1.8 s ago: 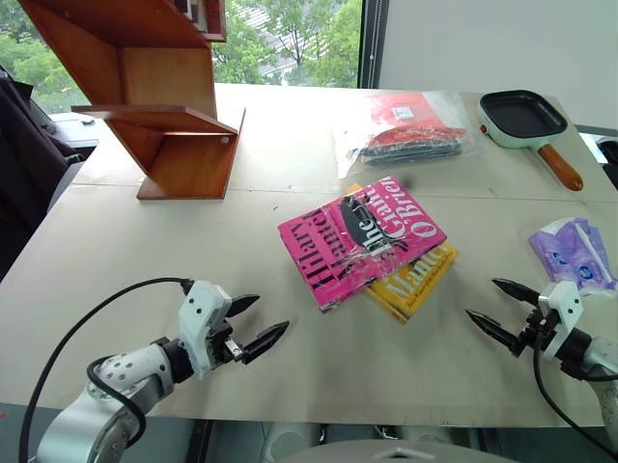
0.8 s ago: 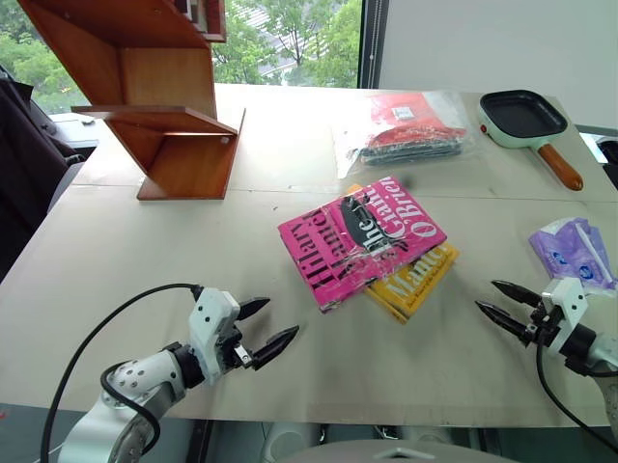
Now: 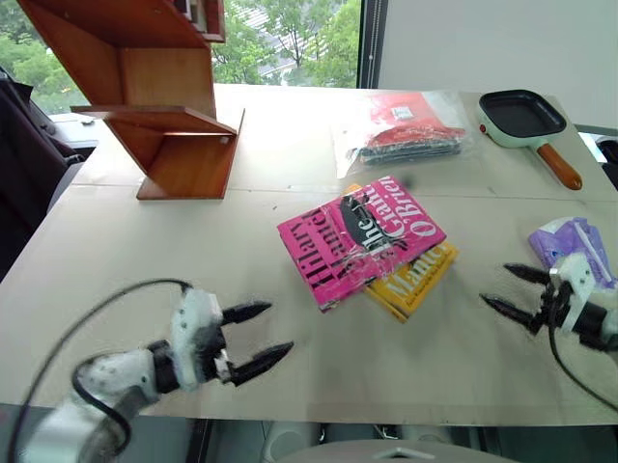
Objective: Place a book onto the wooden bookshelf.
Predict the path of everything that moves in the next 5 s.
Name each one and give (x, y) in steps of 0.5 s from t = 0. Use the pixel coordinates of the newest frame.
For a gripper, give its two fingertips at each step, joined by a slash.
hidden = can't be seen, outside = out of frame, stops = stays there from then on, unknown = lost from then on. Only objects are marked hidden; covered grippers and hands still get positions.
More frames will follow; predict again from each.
pink book: (360, 239) (354, 239) (354, 239) (352, 240) (349, 240) (347, 241) (348, 238) (349, 237) (349, 237) (349, 239) (349, 242)
left gripper: (272, 305)/(295, 341) (259, 270)/(275, 324) (210, 272)/(246, 313) (212, 272)/(248, 313) (213, 273)/(249, 313) (212, 276)/(249, 316) (221, 275)/(255, 316) (228, 271)/(260, 312) stops
right gripper: (502, 265)/(479, 294) (437, 148)/(412, 170) (352, 164)/(345, 172) (359, 171)/(353, 178) (366, 178)/(361, 184) (375, 185)/(371, 191) (393, 188)/(389, 192) (406, 186)/(402, 190) (397, 184)/(393, 188) (397, 192)/(394, 197) (404, 205)/(401, 209)

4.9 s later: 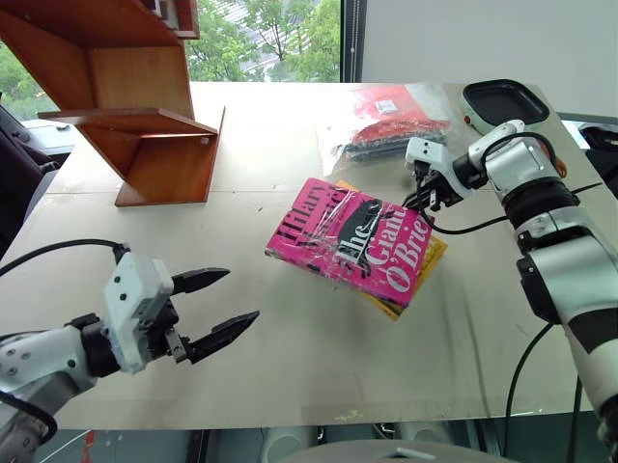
pink book: (350, 241) (347, 248) (344, 255) (351, 255) (354, 254) (357, 254) (361, 255) (362, 254) (326, 201) (292, 111) (218, 79)
left gripper: (231, 271)/(260, 311) (232, 272)/(260, 312) (233, 272)/(261, 313) (235, 284)/(264, 322) (284, 281)/(288, 300) (317, 276)/(313, 290) (344, 271)/(337, 285) (359, 268)/(353, 280) (332, 237)/(328, 244) (276, 163)/(273, 169) (203, 99)/(202, 114)
right gripper: (405, 203)/(402, 206) (402, 213)/(400, 218) (400, 224)/(398, 229) (444, 195)/(438, 210) (492, 272)/(481, 317) (513, 286)/(502, 340) (526, 280)/(516, 339) (536, 279)/(527, 340) (535, 261)/(527, 320) (526, 207)/(522, 259) (502, 165)/(506, 211)

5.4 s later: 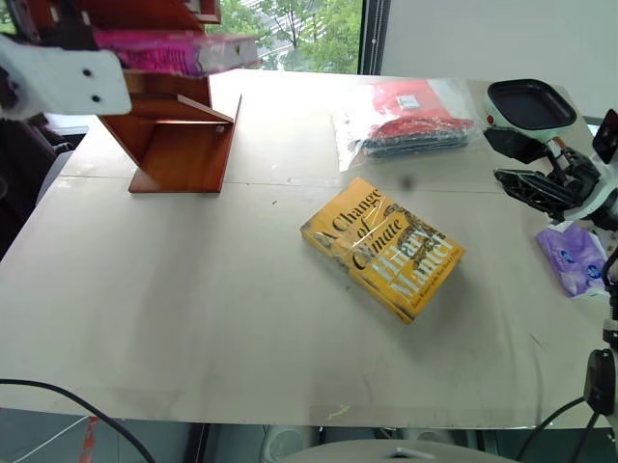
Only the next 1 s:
pink book: (159, 54) (147, 82) (143, 84)
left gripper: (145, 47)/(145, 70) (134, 70)/(135, 96) (77, 55)/(87, 109)

